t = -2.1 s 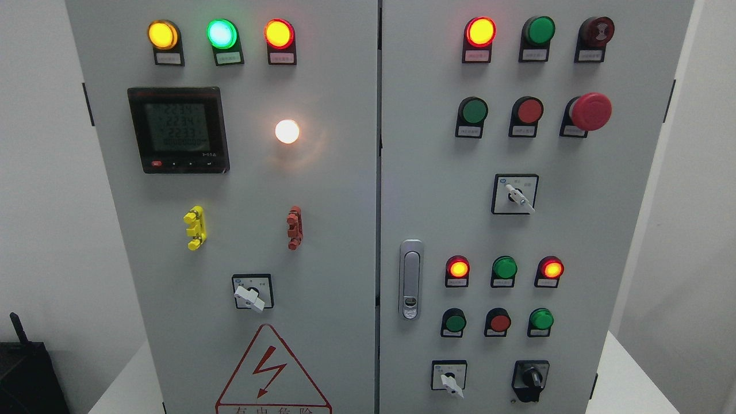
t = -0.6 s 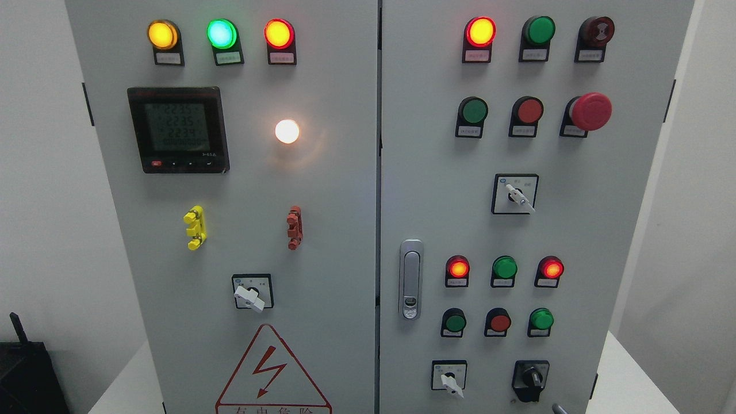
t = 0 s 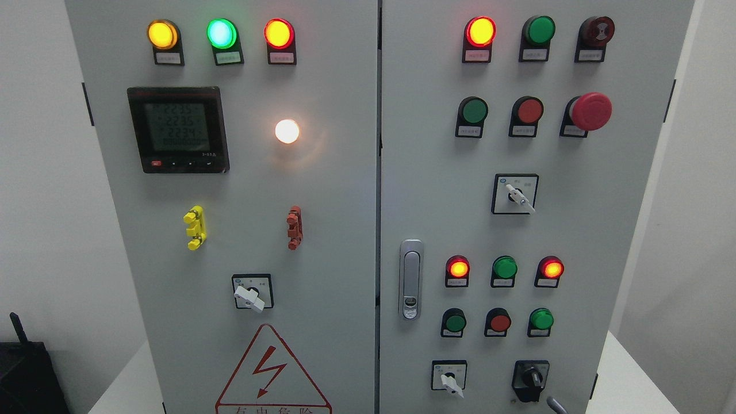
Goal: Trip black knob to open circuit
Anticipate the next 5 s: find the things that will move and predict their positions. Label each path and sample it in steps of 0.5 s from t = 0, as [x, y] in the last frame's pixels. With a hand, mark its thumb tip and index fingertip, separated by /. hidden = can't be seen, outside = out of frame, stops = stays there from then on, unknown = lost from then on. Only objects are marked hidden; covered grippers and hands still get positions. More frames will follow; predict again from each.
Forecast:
five-fingered robot hand: [551, 413]/[550, 400] [549, 413]/[547, 397] [547, 413]/[546, 394] [543, 413]/[541, 395] [539, 413]/[537, 396] [536, 413]/[534, 396] [534, 413]/[532, 397] [531, 413]/[529, 397] stops

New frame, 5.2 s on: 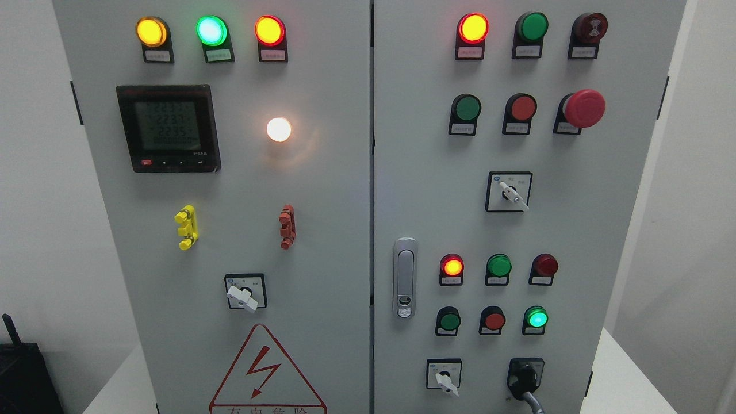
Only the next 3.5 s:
five-fingered robot hand: [528, 413]/[526, 394] [530, 413]/[527, 396] [536, 413]/[532, 395] [545, 413]/[542, 394] [549, 413]/[547, 396] [555, 413]/[554, 408] outside outside

